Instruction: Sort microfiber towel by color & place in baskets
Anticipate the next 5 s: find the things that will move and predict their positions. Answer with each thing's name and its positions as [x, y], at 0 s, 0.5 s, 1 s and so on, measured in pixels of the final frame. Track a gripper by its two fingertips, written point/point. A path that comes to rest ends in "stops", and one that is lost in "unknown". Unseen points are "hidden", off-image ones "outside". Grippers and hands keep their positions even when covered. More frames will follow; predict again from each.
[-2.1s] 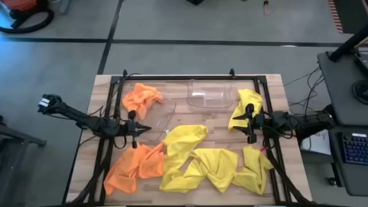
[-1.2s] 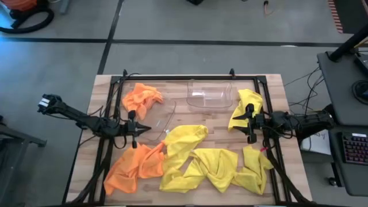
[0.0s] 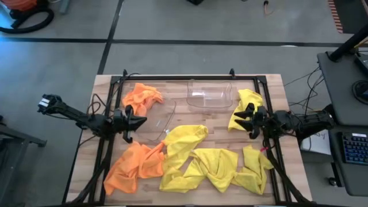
robot's left gripper: [147, 119]/[147, 119] [145, 114]/[145, 114] [146, 109]/[146, 109] [135, 100]/[135, 100] [140, 108]/[140, 108] [142, 110]/[142, 110] [140, 102]/[140, 102] [137, 97]/[140, 101] stops

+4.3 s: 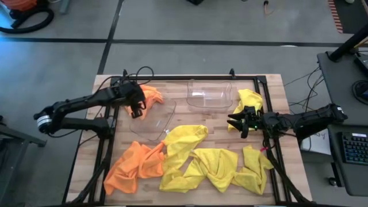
orange microfiber towel: [143, 101] [143, 101] [143, 102] [143, 102] [142, 103] [141, 103] [140, 102] [136, 91] [131, 73] [129, 67] [145, 81]
robot's left gripper: [139, 98]/[140, 103] [139, 97]/[140, 102] [140, 98]/[141, 103] [137, 93]/[140, 98] [139, 93]/[142, 99] [140, 98]/[141, 100] [141, 96]/[141, 96] [138, 78]/[138, 78] [121, 54]/[121, 54] [113, 40]/[113, 40] [133, 56]/[133, 56]

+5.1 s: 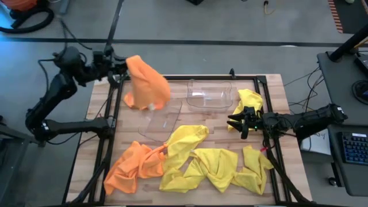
orange microfiber towel: [148, 84] [152, 93] [156, 102] [160, 110] [155, 108] [160, 114] [161, 116] [162, 118] stops
robot's left gripper: [138, 60]/[138, 60] [153, 74]/[153, 74] [158, 85]/[158, 85] [150, 98]/[150, 98] [140, 90]/[140, 90] [157, 97]/[157, 97] [163, 99]/[163, 99] [159, 111]/[159, 111] [157, 117]/[157, 117] [157, 121]/[157, 121] [153, 127]/[153, 127]

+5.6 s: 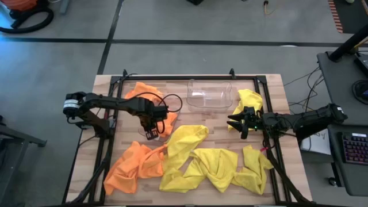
robot's left gripper: [150, 128]/[150, 128] [149, 130]/[149, 130] [150, 130]/[150, 130] [149, 128]/[151, 133] [151, 124]/[153, 131] [156, 124]/[156, 124] [156, 129]/[156, 129] [157, 128]/[157, 128] [160, 130]/[160, 130] [160, 132]/[160, 132] [161, 124]/[161, 124]

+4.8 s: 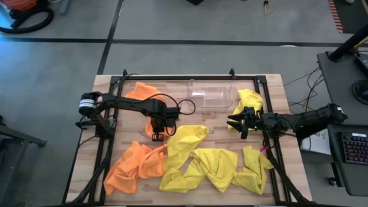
yellow microfiber towel: [246, 110] [246, 110] [246, 110] [246, 110] [246, 110] [246, 110] [246, 110] [246, 111] [243, 115] [233, 126] [223, 136]
robot's left gripper: [160, 131]/[160, 131] [160, 114]/[160, 114] [162, 110]/[162, 110] [165, 112]/[165, 112] [161, 125]/[161, 125] [160, 131]/[160, 131] stops
robot's right gripper: [226, 123]/[227, 118] [226, 123]/[227, 118] [228, 122]/[229, 118] [241, 126]/[245, 123] [236, 131]/[241, 124] [232, 130]/[237, 123] [232, 130]/[236, 122] [233, 129]/[234, 126] [231, 127]/[231, 127] [229, 133]/[229, 133] [223, 127]/[223, 127]

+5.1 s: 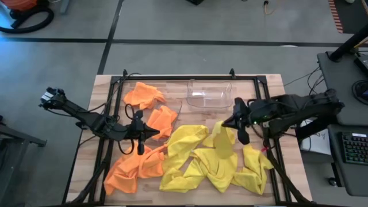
yellow microfiber towel: [221, 139] [207, 121] [196, 97] [198, 87] [200, 80] [201, 89] [202, 91] [203, 92] [203, 91] [203, 95] [203, 97]
robot's right gripper: [221, 124]/[221, 124] [211, 100]/[211, 100] [207, 71]/[207, 71] [208, 52]/[208, 52] [204, 62]/[204, 62] [204, 85]/[204, 85] [209, 95]/[209, 95] [213, 76]/[213, 76] [210, 71]/[210, 71] [211, 79]/[211, 79] [208, 92]/[208, 92]

